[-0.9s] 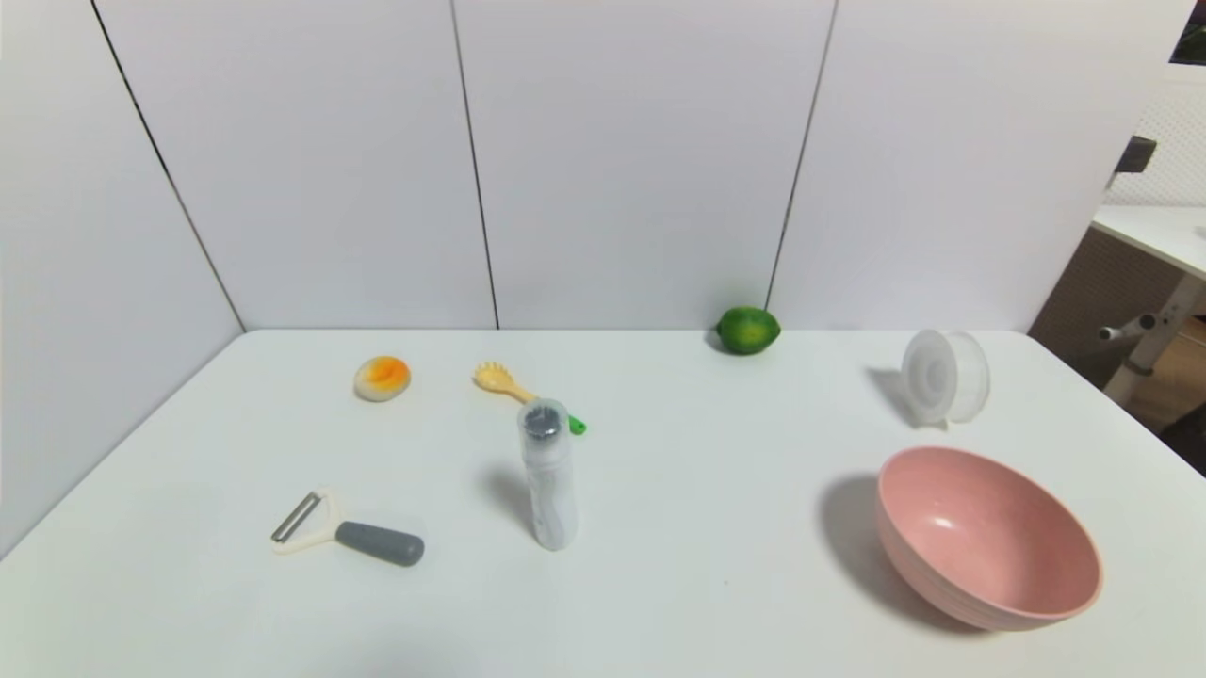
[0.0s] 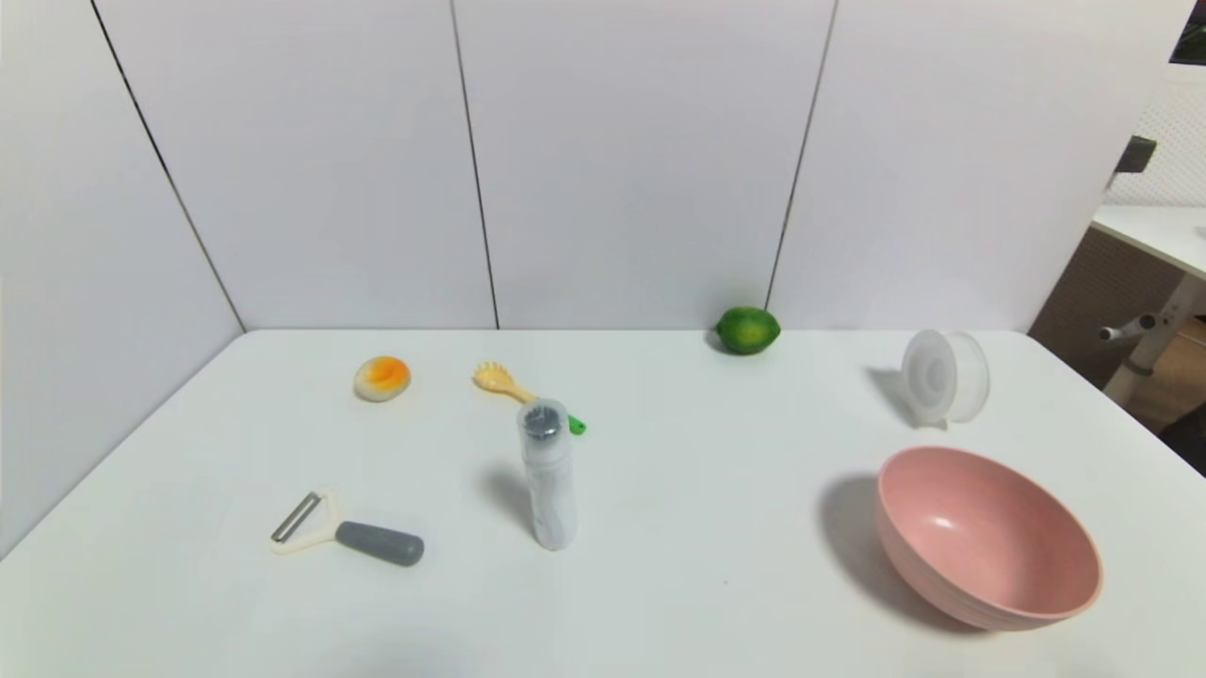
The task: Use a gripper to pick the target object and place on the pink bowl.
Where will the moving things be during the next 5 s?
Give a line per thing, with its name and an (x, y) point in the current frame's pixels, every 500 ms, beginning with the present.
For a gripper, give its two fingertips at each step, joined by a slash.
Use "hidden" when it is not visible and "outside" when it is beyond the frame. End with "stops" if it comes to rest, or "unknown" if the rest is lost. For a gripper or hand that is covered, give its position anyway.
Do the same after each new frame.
translucent round plastic container: (946, 377) (946, 377) (946, 377) (946, 377) (946, 377) (946, 377) (944, 377) (953, 363) (1003, 371) (1082, 406) (1083, 473)
robot's right gripper: outside (1169, 439)/outside (1037, 324)/(1158, 322) (957, 360)/(1055, 355) (920, 391)/(1005, 381) (898, 384)/(978, 373) (909, 385)/(952, 379) (921, 376)/(947, 373) (975, 333)/(1005, 329) (1030, 407)/(1064, 397) (1026, 507)/(1055, 488)

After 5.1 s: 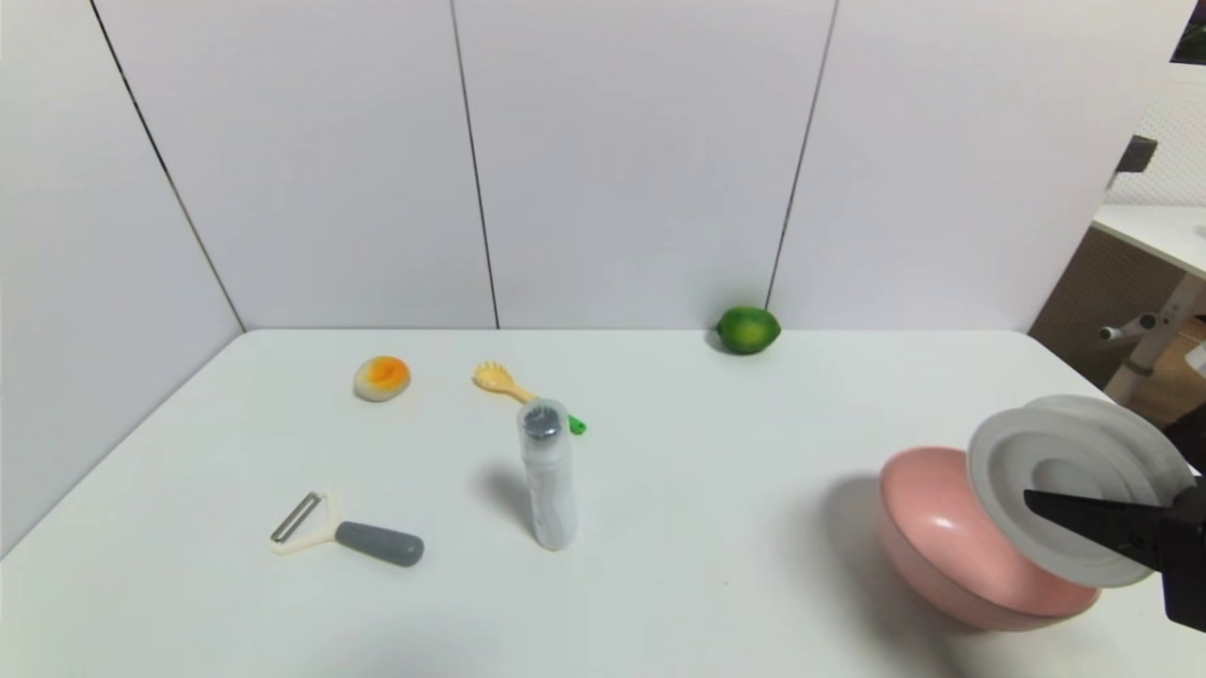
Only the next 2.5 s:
translucent round plastic container: (1082, 492) (992, 542) (969, 529) stops
robot's right gripper: (1021, 504)/(1051, 486) (984, 513)/(1029, 490) (980, 462)/(1057, 430) (1115, 480)/outside outside outside

